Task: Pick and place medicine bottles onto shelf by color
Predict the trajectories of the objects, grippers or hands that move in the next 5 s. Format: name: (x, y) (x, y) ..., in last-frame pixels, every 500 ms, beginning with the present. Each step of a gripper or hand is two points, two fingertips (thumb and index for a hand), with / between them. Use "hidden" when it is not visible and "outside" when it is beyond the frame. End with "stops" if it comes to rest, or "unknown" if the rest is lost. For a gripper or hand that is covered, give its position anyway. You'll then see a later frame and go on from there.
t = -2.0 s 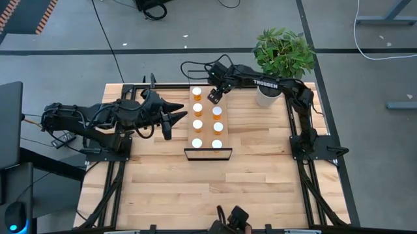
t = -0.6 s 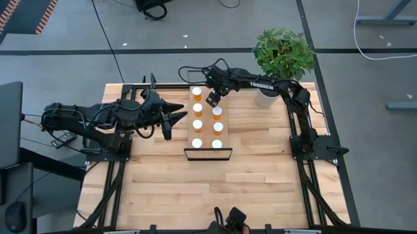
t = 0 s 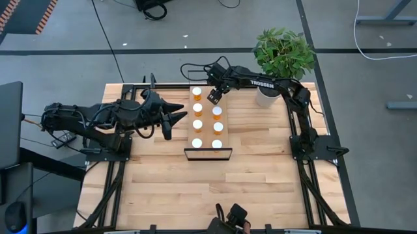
robot's left gripper: (184, 106)/(187, 112) (184, 106)/(187, 112) (184, 106)/(187, 112) (184, 106)/(187, 112) (184, 106)/(187, 112) (184, 106)/(187, 112) (184, 106)/(187, 112) (184, 103)/(187, 108) (189, 93)/(192, 99) (201, 94)/(203, 99) (203, 101)/(205, 105)
robot's right gripper: (214, 95)/(220, 89) (214, 95)/(219, 89) (214, 95)/(219, 89) (214, 96)/(219, 89) (213, 97)/(220, 89) (214, 97)/(220, 88) (213, 94)/(221, 86) (212, 92)/(220, 83) (211, 93)/(218, 83) (213, 91)/(221, 83) (212, 86)/(220, 77)

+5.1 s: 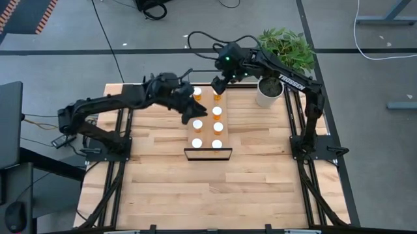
hand on the left: outside outside (61, 203)/(78, 193) (65, 204)/(77, 196) (23, 232)/(27, 222) outside outside outside outside outside outside
robot's left gripper: (206, 107)/(207, 111) (200, 110)/(201, 114) (193, 116)/(193, 117) (188, 119)/(188, 119) (176, 123)/(176, 123) (166, 127)/(166, 127) (160, 129)/(160, 129) (160, 131)/(160, 131) (161, 133)/(161, 133) (161, 134)/(161, 134) (161, 137)/(161, 137)
robot's right gripper: (212, 85)/(221, 76) (221, 100)/(228, 90) (224, 104)/(229, 97) (236, 95)/(237, 94) (243, 92)/(243, 92) (251, 101)/(251, 101) (257, 104)/(257, 104) (258, 107)/(258, 107) (256, 112)/(256, 112) stops

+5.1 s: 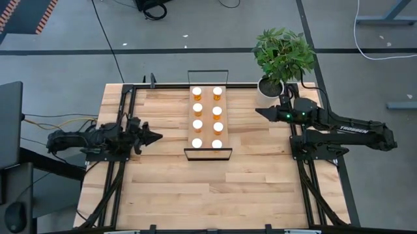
robot's right gripper: (255, 109)/(255, 109) (257, 106)/(257, 106) (256, 110)/(256, 110) (253, 117)/(253, 117) (259, 120)/(259, 120) (259, 131)/(259, 131) (260, 127)/(260, 127) (258, 129)/(258, 129) (255, 139)/(255, 139) stops

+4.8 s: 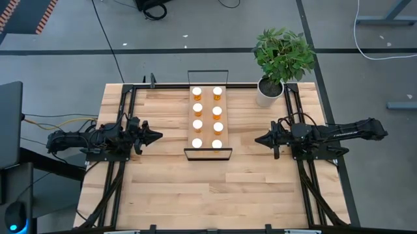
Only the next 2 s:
hand on the left: outside (8, 217)/(25, 213) (7, 216)/(24, 210) (7, 214)/(23, 206) (6, 212)/(22, 203)

